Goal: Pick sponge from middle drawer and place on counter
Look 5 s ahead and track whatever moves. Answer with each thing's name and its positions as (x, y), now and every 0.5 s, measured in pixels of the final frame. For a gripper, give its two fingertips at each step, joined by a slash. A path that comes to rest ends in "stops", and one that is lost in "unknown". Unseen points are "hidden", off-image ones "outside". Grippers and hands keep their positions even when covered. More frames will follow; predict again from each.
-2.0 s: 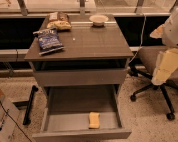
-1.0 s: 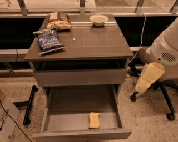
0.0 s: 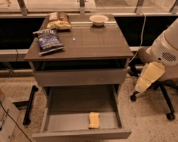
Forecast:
robot gripper: (139, 90)/(147, 51) (123, 95)/(133, 63) (111, 98)/(123, 70) (103, 99)/(115, 74) (94, 102)/(107, 83) (88, 106)/(105, 90) (87, 110)/(110, 97) (87, 112)/(109, 103) (85, 112)/(108, 105) (84, 114)/(108, 111) (84, 115)/(108, 115)

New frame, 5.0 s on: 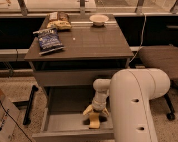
yellow sponge: (94, 120) (94, 120) (94, 120) (95, 121) (99, 119) (108, 111) (120, 94) (128, 72) (130, 64) (125, 57) (115, 48)
robot gripper: (84, 115)/(108, 115) (84, 118)/(107, 119) (88, 122)/(103, 123) (89, 122)/(101, 123) (94, 119)/(104, 121) (103, 112)/(111, 113) (116, 100)/(119, 93) (124, 77)/(126, 70) (126, 68)/(128, 61) (121, 61)/(124, 54) (112, 53)/(114, 46)

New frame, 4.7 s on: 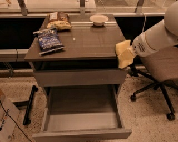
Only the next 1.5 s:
yellow sponge: (123, 54) (111, 45) (99, 37) (92, 31)
robot gripper: (120, 59)/(122, 52) (108, 50)/(111, 43) (96, 41)/(99, 35) (88, 35)/(91, 29)

